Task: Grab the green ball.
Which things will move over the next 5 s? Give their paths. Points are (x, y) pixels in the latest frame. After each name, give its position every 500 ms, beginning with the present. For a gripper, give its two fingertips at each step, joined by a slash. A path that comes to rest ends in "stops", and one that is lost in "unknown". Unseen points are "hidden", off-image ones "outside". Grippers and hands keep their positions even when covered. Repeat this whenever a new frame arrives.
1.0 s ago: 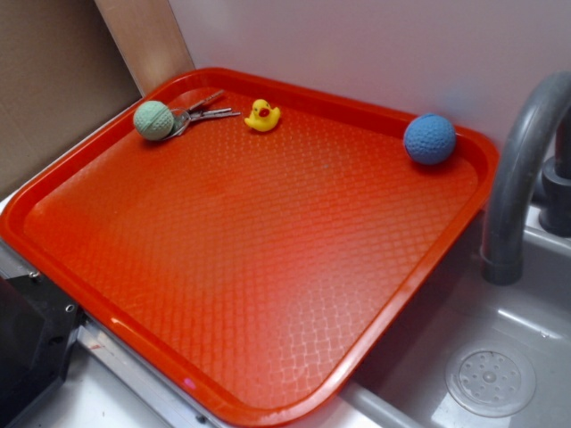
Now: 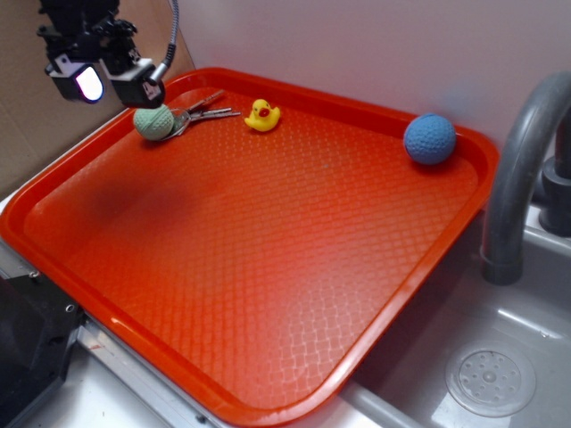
green ball: (153, 120) (153, 120) (153, 120) (141, 139) (129, 157) (109, 181) (58, 225) (44, 225) stops
bunch of metal keys: (191, 117) (191, 117) (191, 117) (186, 118) (180, 119) (176, 119) stops
robot's right gripper: (101, 94)/(150, 99) (144, 95)/(187, 101) (160, 84)/(204, 95) (157, 79)/(202, 95) (153, 101)/(196, 121) (146, 118)/(186, 139) (128, 110)/(169, 129) (85, 118)/(126, 144) (46, 109)/(85, 135) (24, 103)/(62, 132) outside/(19, 128)

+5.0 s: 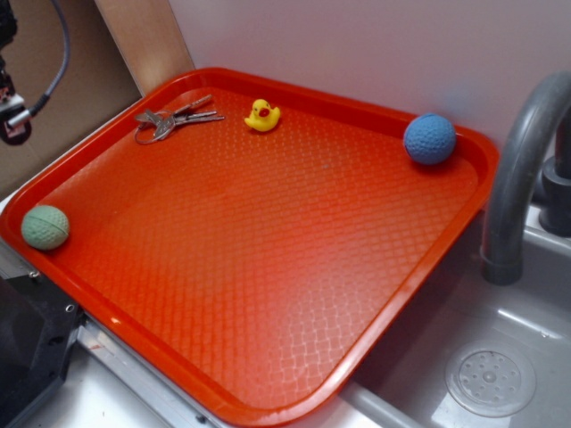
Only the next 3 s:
green ball: (45, 227) (45, 227) (45, 227) (43, 227) (40, 226) (52, 217) (65, 161)
robot's right gripper: outside/(19, 128) outside/(12, 139) outside/(6, 156) (30, 175)/(52, 205) (32, 210)/(51, 243) (47, 209)/(62, 231) (58, 164)/(76, 180)

